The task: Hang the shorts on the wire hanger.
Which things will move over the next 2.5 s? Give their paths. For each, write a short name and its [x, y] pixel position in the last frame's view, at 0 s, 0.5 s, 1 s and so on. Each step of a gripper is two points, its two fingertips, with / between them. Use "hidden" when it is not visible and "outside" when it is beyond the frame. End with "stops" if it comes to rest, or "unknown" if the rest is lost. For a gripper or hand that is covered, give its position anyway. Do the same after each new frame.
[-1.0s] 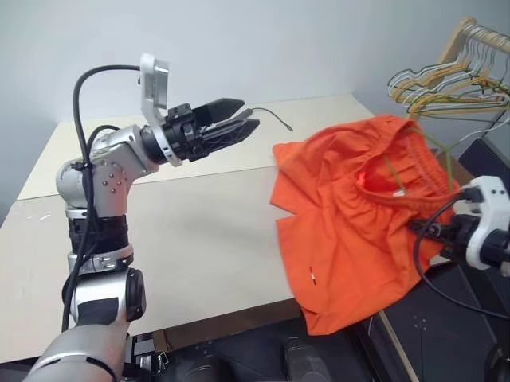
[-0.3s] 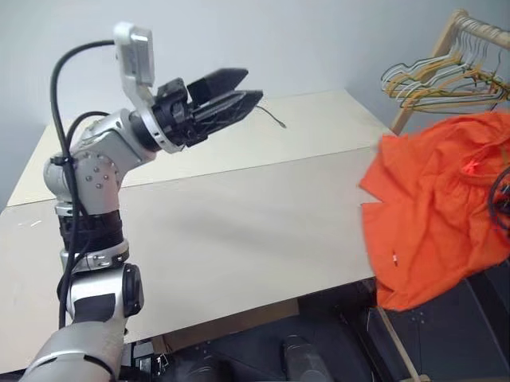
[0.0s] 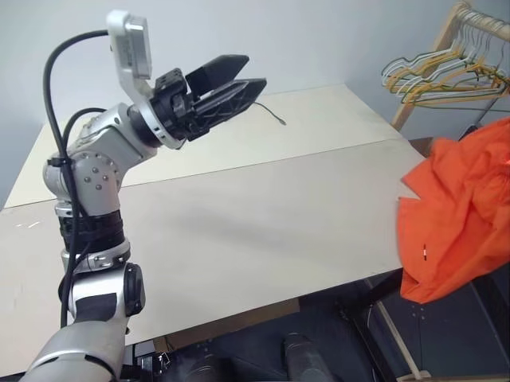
orange shorts: [473, 207] [477, 225] [477, 228] [477, 232] [474, 229] [465, 227]
left gripper: [249, 57]/[266, 81] [249, 53]/[268, 78] [247, 57]/[265, 84] [247, 59]/[266, 87] [241, 67]/[261, 96] [209, 128]/[231, 157]

